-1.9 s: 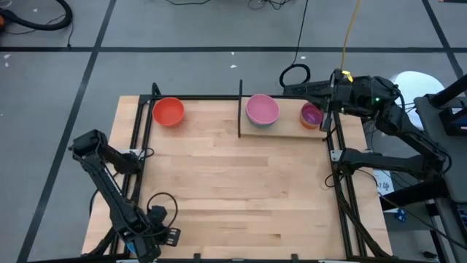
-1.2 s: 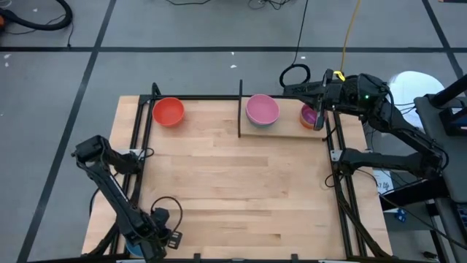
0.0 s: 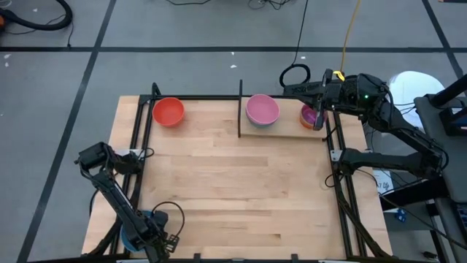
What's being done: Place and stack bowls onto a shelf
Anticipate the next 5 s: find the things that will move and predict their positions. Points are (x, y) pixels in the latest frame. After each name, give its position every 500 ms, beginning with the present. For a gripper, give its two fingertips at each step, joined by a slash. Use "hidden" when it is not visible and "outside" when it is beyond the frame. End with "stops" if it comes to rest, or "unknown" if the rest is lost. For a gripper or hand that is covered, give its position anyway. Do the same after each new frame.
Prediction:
blue bowl: (139, 231) (144, 231) (170, 199) (206, 137) (234, 99) (250, 97) (263, 97) (260, 100) stops
robot's left gripper: (155, 239)/(159, 241) (163, 238)/(163, 238) (189, 208)/(189, 208) (224, 144)/(224, 144) (239, 108)/(239, 108) (249, 102)/(249, 102) (262, 116)/(262, 116) (259, 114)/(259, 114) (258, 118)/(258, 119) stops
robot's right gripper: (296, 95)/(296, 95) (296, 95)/(296, 95) (313, 95)/(313, 95) (328, 99)/(328, 99) (320, 98)/(320, 98) (308, 91)/(308, 91) stops

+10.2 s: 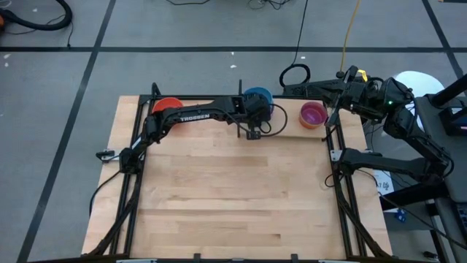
robot's left gripper: (260, 115)/(261, 118) (263, 117)/(262, 121) (262, 116)/(261, 120) (261, 117)/(261, 121) (260, 120)/(259, 124) (262, 107)/(262, 111) (250, 85)/(252, 89) (215, 76)/(217, 79) (204, 70)/(206, 73) (192, 71)/(195, 74) (174, 78)/(178, 80)
robot's right gripper: (313, 86)/(313, 86) (313, 86)/(313, 86) (313, 86)/(313, 86) (313, 86)/(313, 86) (313, 86)/(313, 86) (308, 87)/(308, 87) (282, 86)/(282, 86) (271, 92)/(271, 92) (268, 101)/(268, 101) (270, 102)/(270, 102) (286, 90)/(286, 90)

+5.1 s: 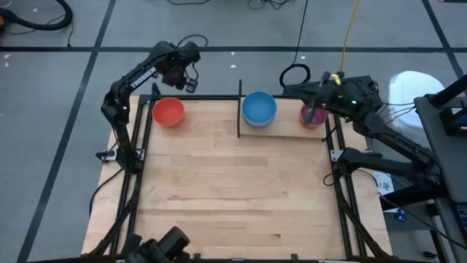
red bowl: (169, 112) (169, 112) (168, 112) (167, 111) (166, 111) (166, 111) (166, 111) (166, 111) (186, 91) (206, 72) (223, 77)
robot's left gripper: (173, 85)/(177, 86) (177, 108)/(181, 110) (180, 111)/(183, 112) (177, 117)/(180, 119) (180, 112)/(183, 114) (179, 112)/(182, 113) (179, 112)/(182, 114) (177, 118)/(180, 120) (179, 111)/(179, 111) (207, 89)/(207, 89) (240, 104)/(240, 104)
robot's right gripper: (292, 89)/(292, 89) (306, 88)/(306, 88) (305, 88)/(305, 88) (305, 88)/(305, 88) (305, 88)/(305, 88) (305, 88)/(305, 88) (305, 88)/(305, 88) (306, 87)/(306, 87) (307, 86)/(307, 86) (314, 86)/(314, 86) (313, 86)/(313, 86)

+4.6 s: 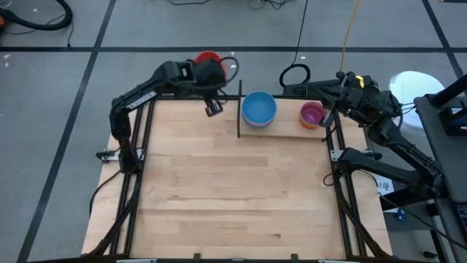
red bowl: (210, 68) (226, 80) (241, 91) (257, 103) (257, 106) (257, 108) stops
robot's left gripper: (214, 90)/(214, 90) (244, 108)/(244, 108) (257, 120)/(257, 120) (257, 119)/(257, 121) (259, 117)/(260, 121) (253, 96)/(255, 100) (232, 69)/(235, 73) (223, 64)/(226, 67) (214, 71)/(217, 75) (178, 75)/(181, 78) (135, 73)/(138, 77)
robot's right gripper: (314, 86)/(314, 86) (313, 86)/(313, 86) (313, 86)/(313, 86) (313, 86)/(313, 86) (312, 87)/(312, 87) (297, 94)/(297, 94) (267, 103)/(267, 103) (255, 114)/(255, 114) (259, 112)/(259, 112) (295, 105)/(295, 105) (312, 111)/(312, 111)

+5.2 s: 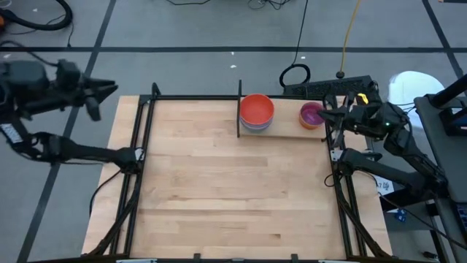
robot's left gripper: (121, 81)/(123, 85) (105, 111)/(107, 114) (109, 122)/(110, 124) (125, 123)/(127, 127) (155, 126)/(156, 130) (172, 133)/(172, 137) (181, 142)/(181, 145) stops
robot's right gripper: (316, 111)/(316, 111) (326, 114)/(326, 114) (327, 123)/(327, 123) (315, 121)/(315, 121) (304, 124)/(304, 124) (299, 127)/(299, 127) (297, 130)/(297, 130) stops

